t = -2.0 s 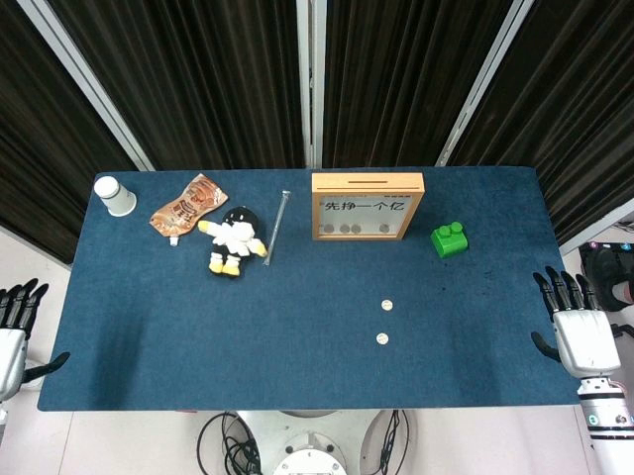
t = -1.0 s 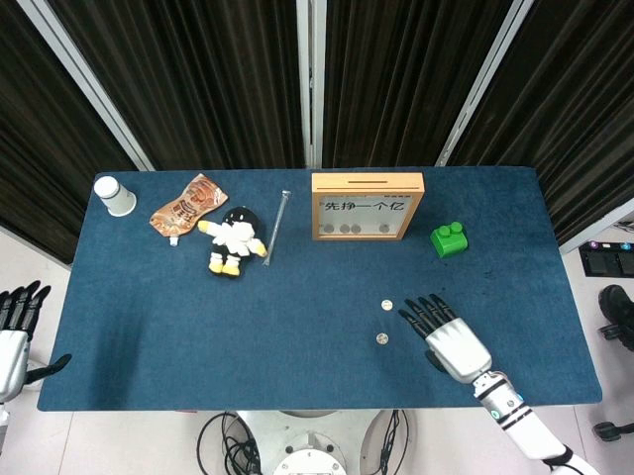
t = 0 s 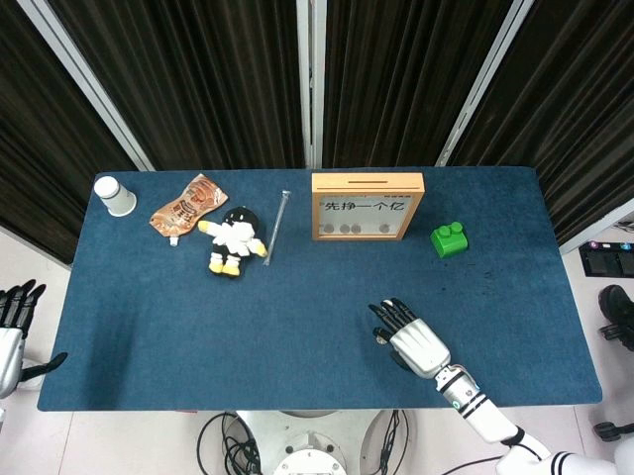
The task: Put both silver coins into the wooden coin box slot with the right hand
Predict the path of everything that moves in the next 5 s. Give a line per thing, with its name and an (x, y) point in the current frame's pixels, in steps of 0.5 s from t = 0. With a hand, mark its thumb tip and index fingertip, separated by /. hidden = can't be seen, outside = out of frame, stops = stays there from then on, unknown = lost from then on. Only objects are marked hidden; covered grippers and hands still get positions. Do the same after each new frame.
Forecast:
right robot hand: (390, 352)/(374, 332) (390, 348)/(377, 331) (391, 348)/(378, 332) (390, 347)/(377, 332) (389, 345)/(377, 332) (385, 341)/(378, 332) stops

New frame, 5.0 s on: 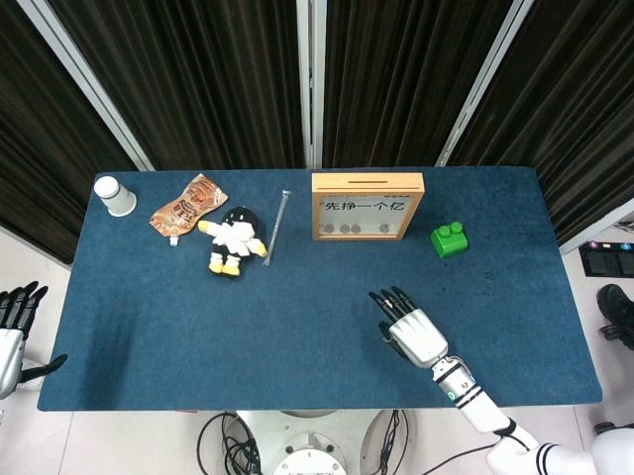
silver coin: (384, 338) (388, 321) (392, 243) (383, 188) (367, 180) (364, 182) (368, 182) hidden (360, 228) stops
left robot hand: (67, 356)/(48, 287) (65, 356)/(46, 287) (69, 356)/(50, 286) (66, 359)/(47, 288) (58, 359)/(36, 289) stops
right robot hand: (385, 339)/(382, 333) (389, 322)/(385, 315) (394, 245)/(390, 237) (385, 190)/(383, 182) (368, 182)/(367, 175) (365, 184)/(364, 177) (368, 185)/(367, 169) (368, 184)/(368, 133) (373, 183)/(371, 129) (395, 211)/(382, 154) (450, 296)/(432, 249)

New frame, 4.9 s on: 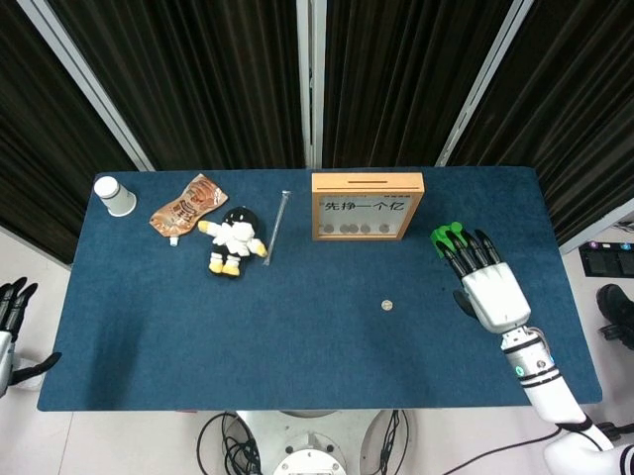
right robot hand: (455, 291)/(437, 242) (430, 315)/(410, 275) (412, 319)/(394, 290) (403, 316)/(388, 293) (398, 315)/(385, 295) (395, 314)/(384, 295) (394, 312)/(383, 296) (392, 310)/(384, 297) stops

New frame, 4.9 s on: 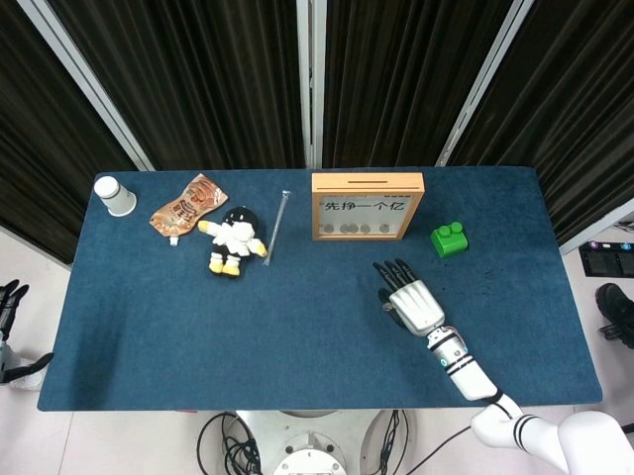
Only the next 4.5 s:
silver coin: (387, 307) (386, 307) (385, 289) (393, 231) (384, 175) (386, 179) (377, 183) hidden (371, 229) (371, 229)
right robot hand: (388, 310)/(380, 297) (387, 309)/(382, 300) (387, 291)/(384, 283) (395, 233)/(393, 225) (385, 177)/(383, 169) (387, 182)/(386, 174) (377, 186)/(376, 178) (373, 185)/(375, 157) (371, 183)/(371, 137) (437, 230)/(431, 175)

